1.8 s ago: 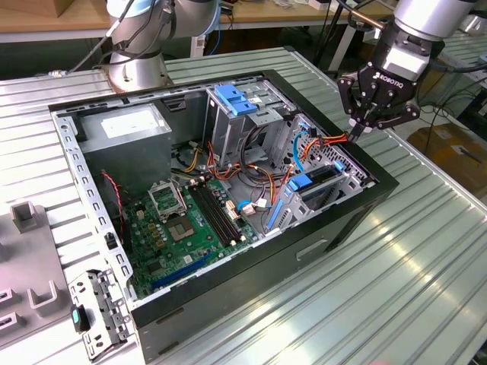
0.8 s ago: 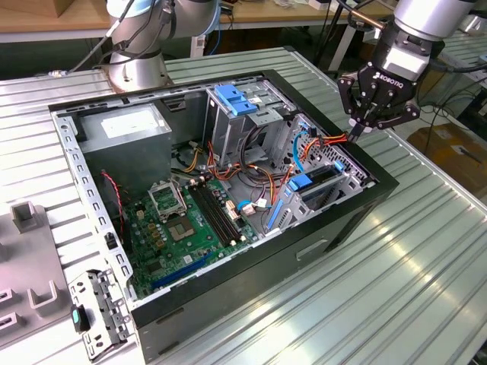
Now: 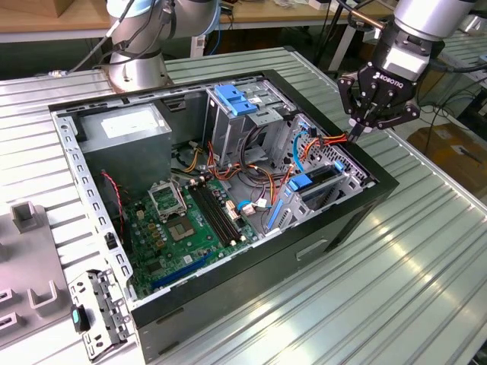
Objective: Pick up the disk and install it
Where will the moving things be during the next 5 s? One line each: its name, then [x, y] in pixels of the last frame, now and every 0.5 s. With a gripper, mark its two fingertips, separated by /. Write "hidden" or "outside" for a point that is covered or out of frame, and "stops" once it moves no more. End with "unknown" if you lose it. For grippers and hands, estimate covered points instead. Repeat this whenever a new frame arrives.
gripper: [353, 136]/[353, 136] [353, 136]/[353, 136] [351, 131]/[351, 131] [350, 130]/[351, 130] [347, 130]/[352, 132] stops

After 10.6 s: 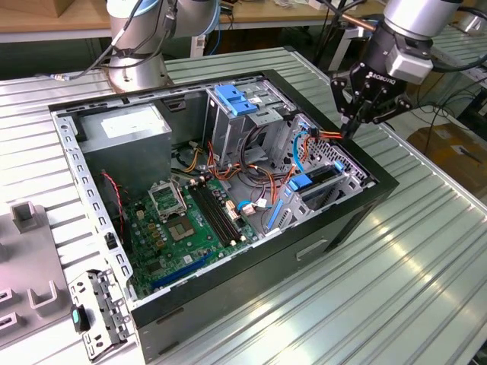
black power connector with orange and red wires: [344, 135] [343, 136] [342, 136] [342, 136] [341, 136] [341, 136] [340, 136] [340, 136] [339, 137] [337, 137] [331, 139]
gripper: [344, 131]/[348, 132] [344, 131]/[347, 133] [342, 132]/[346, 133] [342, 132]/[345, 133] [342, 132]/[345, 134] [342, 132]/[345, 134] [342, 132]/[345, 134] [342, 132]/[345, 134] [342, 132]/[345, 134] [338, 133]/[342, 136] [334, 135]/[337, 137]

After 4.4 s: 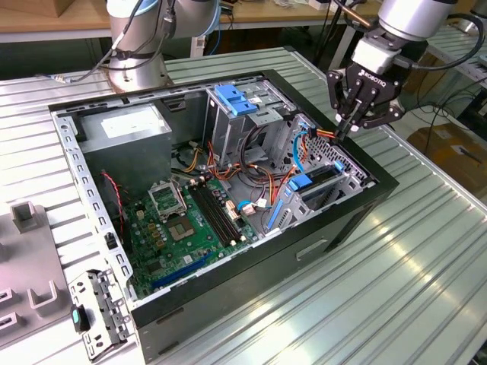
black power connector with orange and red wires: [338, 137] [332, 138] [330, 139] [330, 139] [330, 139] [330, 139] [331, 141] [330, 144] [329, 146] stops
gripper: [339, 133]/[343, 135] [335, 135]/[338, 137] [333, 135]/[336, 138] [333, 136]/[336, 138] [333, 136]/[336, 138] [333, 136]/[336, 138] [334, 137]/[337, 139] [335, 141]/[338, 143] [331, 143]/[334, 146] stops

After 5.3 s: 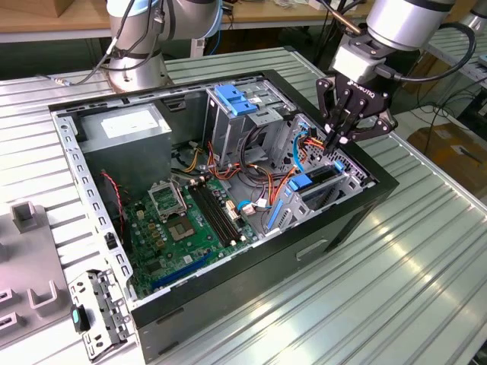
black power connector with orange and red wires: [326, 148] [326, 148] [327, 149] [329, 151] [328, 152] [326, 153] [325, 155] [324, 156] [323, 158] stops
gripper: [330, 144]/[333, 147] [331, 145]/[334, 147] [331, 145]/[334, 148] [333, 146]/[336, 149] [333, 147]/[336, 149] [333, 147]/[336, 149] [332, 148]/[335, 150] [331, 150]/[334, 153] [328, 155]/[331, 157] stops

